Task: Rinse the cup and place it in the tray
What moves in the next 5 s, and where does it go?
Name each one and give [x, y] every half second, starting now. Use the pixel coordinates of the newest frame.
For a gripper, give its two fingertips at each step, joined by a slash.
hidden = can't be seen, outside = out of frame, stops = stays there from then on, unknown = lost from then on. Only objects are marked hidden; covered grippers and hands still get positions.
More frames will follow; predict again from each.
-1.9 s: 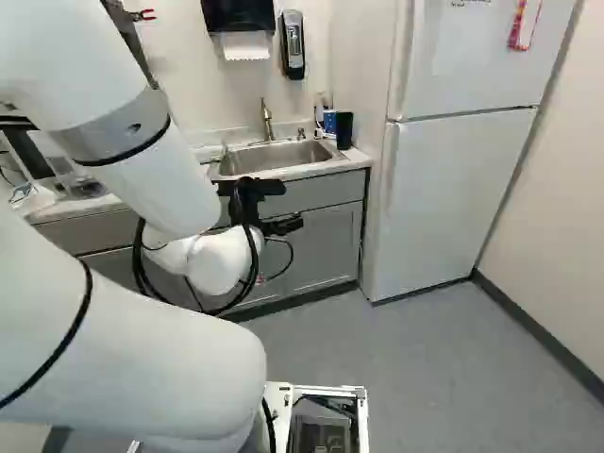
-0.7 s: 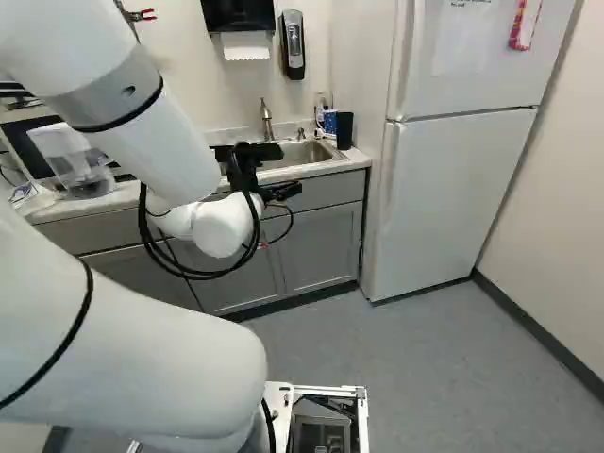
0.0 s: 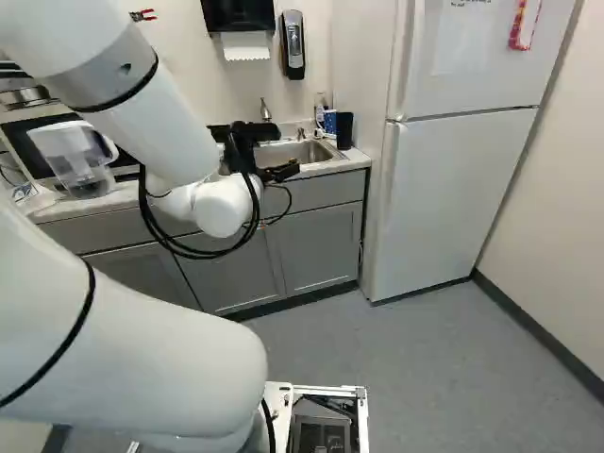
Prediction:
black robot gripper: [243, 171]/[297, 166] [242, 159]/[296, 154] [240, 150]/[294, 145] [239, 141]/[293, 137] [238, 133]/[291, 130] [236, 126]/[290, 122] [234, 119]/[288, 115] [232, 110]/[286, 107] [229, 98]/[283, 94] stops

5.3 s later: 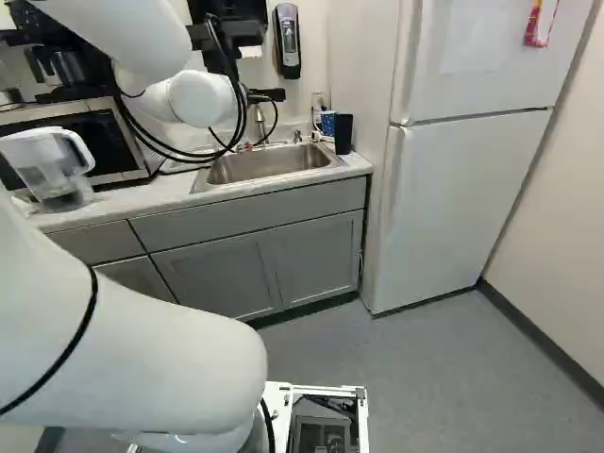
black cup: [343, 134] [350, 136] [358, 139] [367, 142] [371, 146] [367, 149] [365, 152] stops
metal faucet handle: [257, 107] [261, 108] [265, 108] [270, 108] [270, 108] [263, 109] [258, 111] stops

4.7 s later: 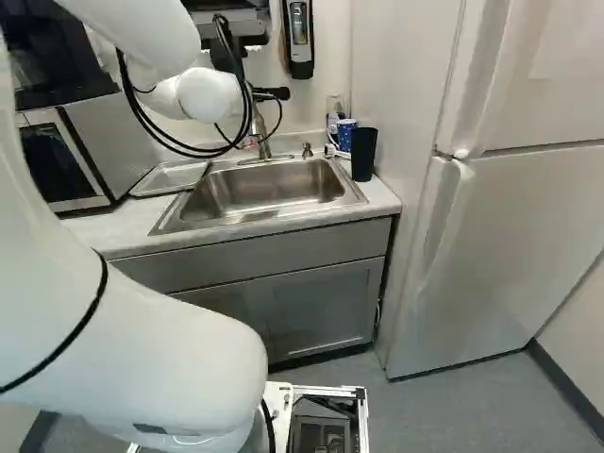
black robot gripper: [236, 96]/[288, 93] [244, 96]/[293, 93] [249, 100]/[295, 97] [253, 104]/[296, 101] [255, 107]/[295, 105] [255, 106]/[295, 104] [256, 104]/[297, 102] [255, 102]/[295, 100] [254, 100]/[293, 98] [253, 100]/[293, 98] [247, 101]/[289, 99]

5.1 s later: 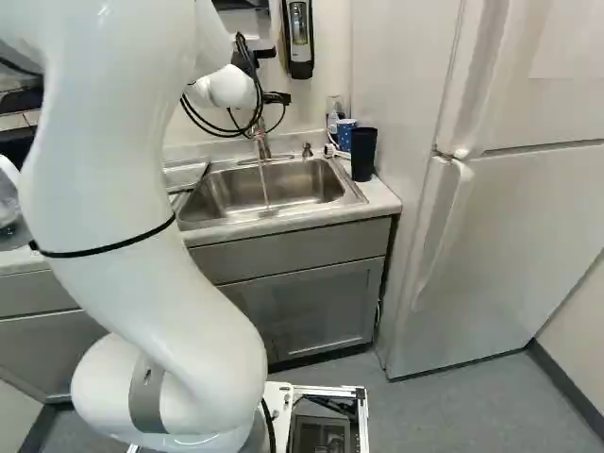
black robot gripper: [246, 101]/[289, 99] [241, 104]/[287, 101] [235, 112]/[285, 109] [236, 123]/[287, 120] [238, 131]/[290, 128] [242, 135]/[294, 134] [253, 132]/[305, 133] [264, 129]/[316, 132] [279, 130]/[331, 136] [296, 135]/[344, 147] [303, 139]/[349, 155]

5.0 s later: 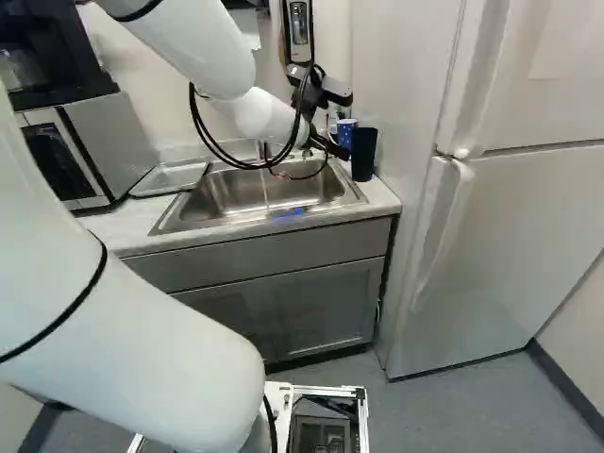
black robot gripper: [303, 139]/[349, 155] [307, 137]/[354, 150] [309, 137]/[356, 149] [316, 139]/[361, 155] [324, 139]/[369, 153] [337, 138]/[378, 152] [342, 138]/[383, 149] [343, 141]/[384, 149] [343, 146]/[383, 155] stops

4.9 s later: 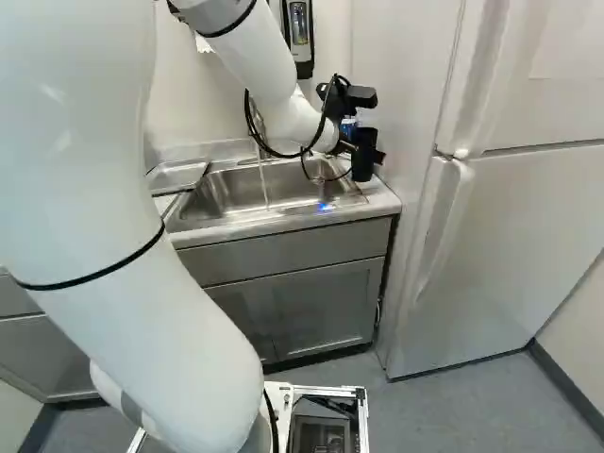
black cup: [363, 154] [363, 154] [363, 151] [363, 145] [360, 137] [345, 129] [330, 134] [322, 136] [318, 142] [316, 153] [308, 157]
black robot gripper: [344, 149]/[383, 158] [349, 149]/[378, 155] [351, 146]/[375, 151] [350, 139]/[375, 145] [347, 131]/[372, 137] [332, 122]/[357, 127] [317, 128]/[342, 133] [310, 130]/[334, 135] [306, 136]/[329, 141] [304, 147]/[327, 152] [295, 151]/[319, 155]

